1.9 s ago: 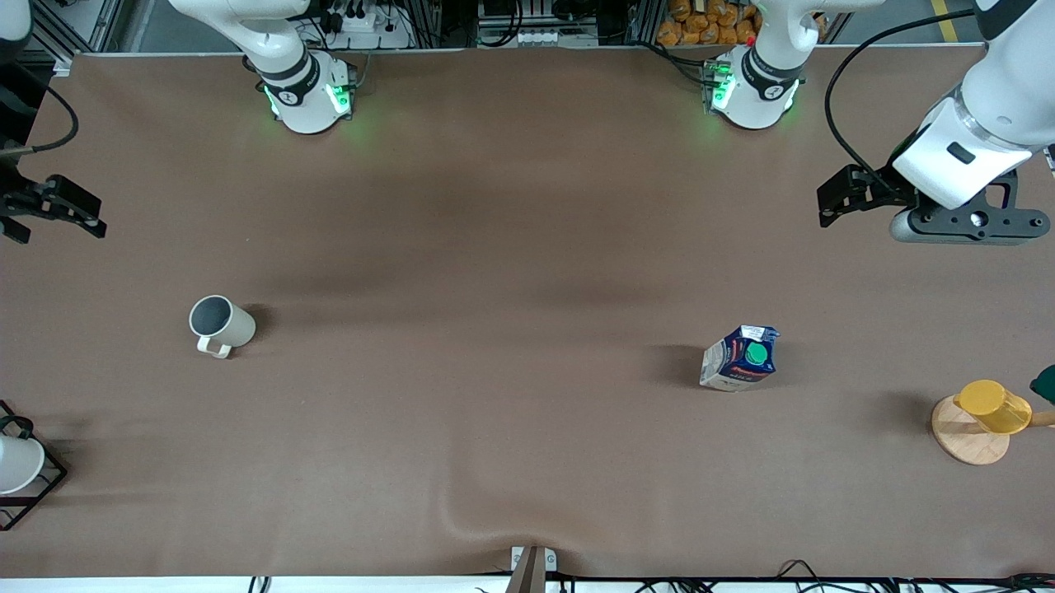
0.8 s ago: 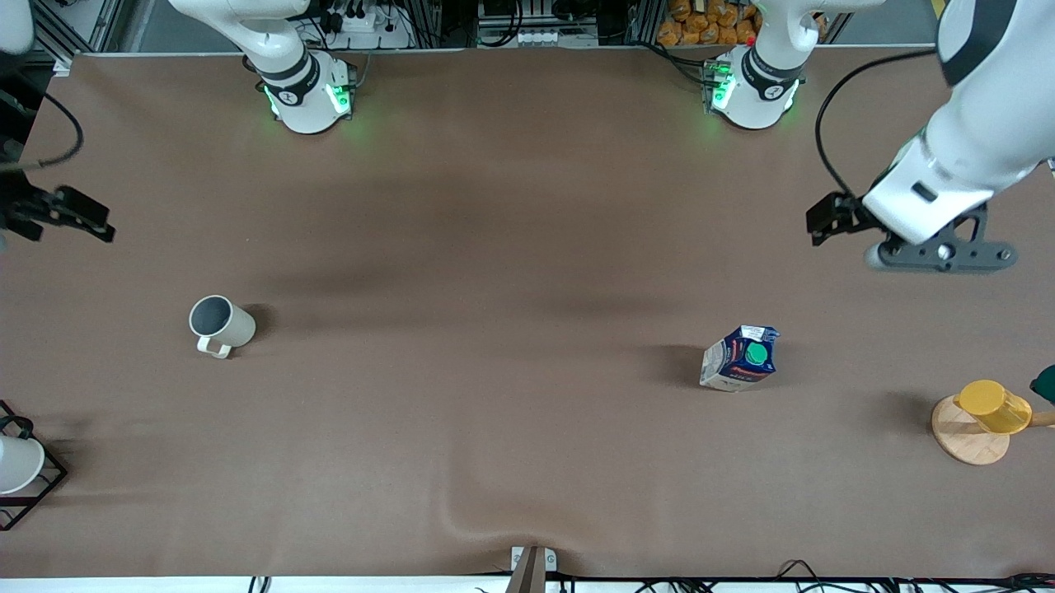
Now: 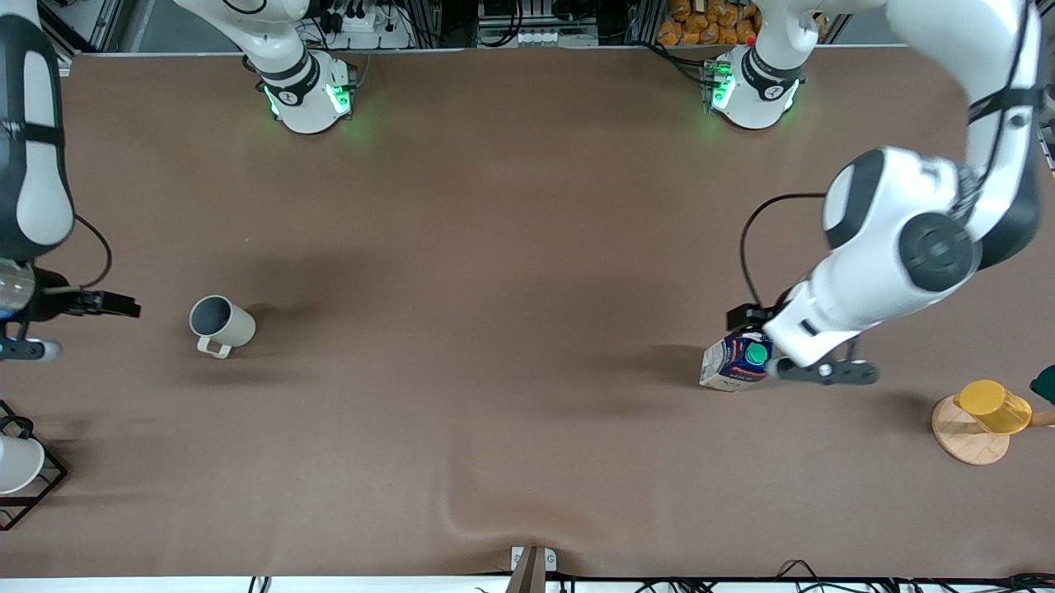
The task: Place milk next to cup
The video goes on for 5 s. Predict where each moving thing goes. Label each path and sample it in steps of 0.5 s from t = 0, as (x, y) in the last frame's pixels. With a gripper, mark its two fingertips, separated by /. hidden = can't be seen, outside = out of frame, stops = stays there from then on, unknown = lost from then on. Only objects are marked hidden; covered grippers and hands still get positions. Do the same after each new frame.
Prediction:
grey cup with handle: (221, 324) (222, 324) (222, 324) (230, 328) (251, 331) (338, 328) (426, 327) (489, 327) (502, 329) stops
blue and white milk carton: (738, 357) (738, 357) (738, 357) (736, 359) (741, 363) (745, 361) (731, 356) (709, 339) (701, 321) (699, 312) (670, 298)
robot's left gripper: (735, 333)/(791, 337) (731, 340)/(786, 351) (728, 343)/(780, 355) (730, 345)/(763, 353) (746, 351)/(767, 355) (756, 344)/(776, 347) (752, 339)/(772, 341) (714, 318)/(734, 320) (710, 297)/(731, 298) (712, 290)/(733, 292) (679, 272)/(700, 272)
robot's right gripper: (83, 310)/(135, 312) (131, 322)/(176, 323) (162, 321)/(199, 322) (201, 322)/(205, 322) (215, 324)/(217, 324) (314, 318)/(315, 319) (418, 307)/(419, 308) (482, 313)/(483, 314) (491, 314)/(492, 315) (459, 303)/(487, 324) (317, 313)/(364, 338)

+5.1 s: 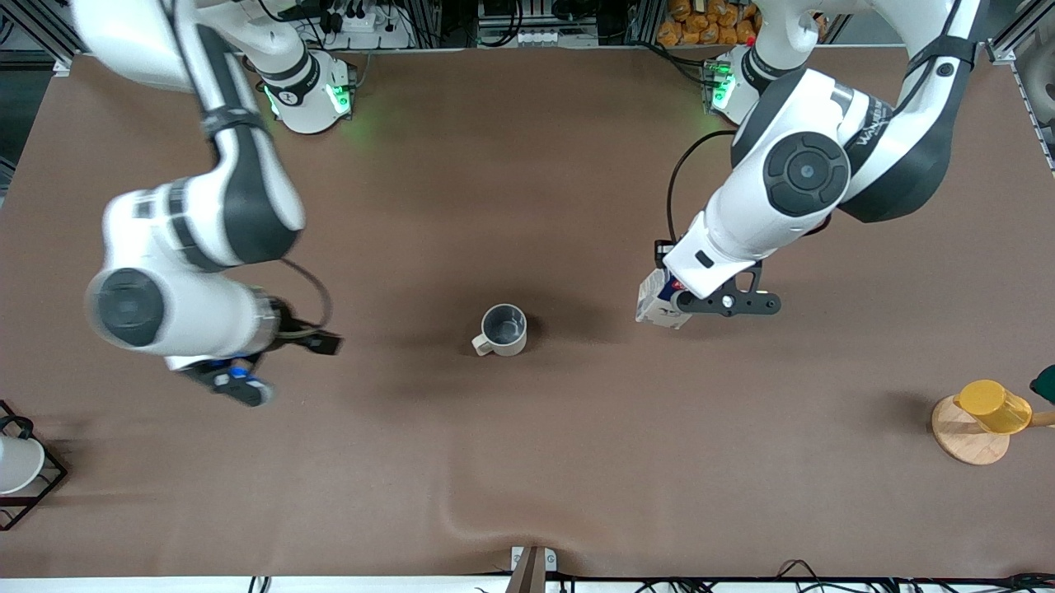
blue and white milk carton: (664, 295) (649, 284) (600, 271) (549, 259) (507, 252) (512, 262) (509, 267) stops
robot's left gripper: (675, 269)/(696, 269) (656, 253)/(677, 254) (591, 201)/(612, 201) (506, 193)/(525, 190) (495, 232)/(513, 229) (504, 245)/(521, 242) (501, 254)/(518, 251) (491, 258)/(520, 253) (474, 242)/(526, 236) (574, 290)/(630, 273) (766, 318)/(825, 299)
robot's right gripper: (288, 317)/(337, 339) (143, 337)/(195, 344) (54, 278)/(109, 282) (44, 232)/(101, 233) (50, 230)/(111, 230) (46, 233)/(111, 232) (42, 233)/(109, 232) (40, 233)/(107, 231) stops

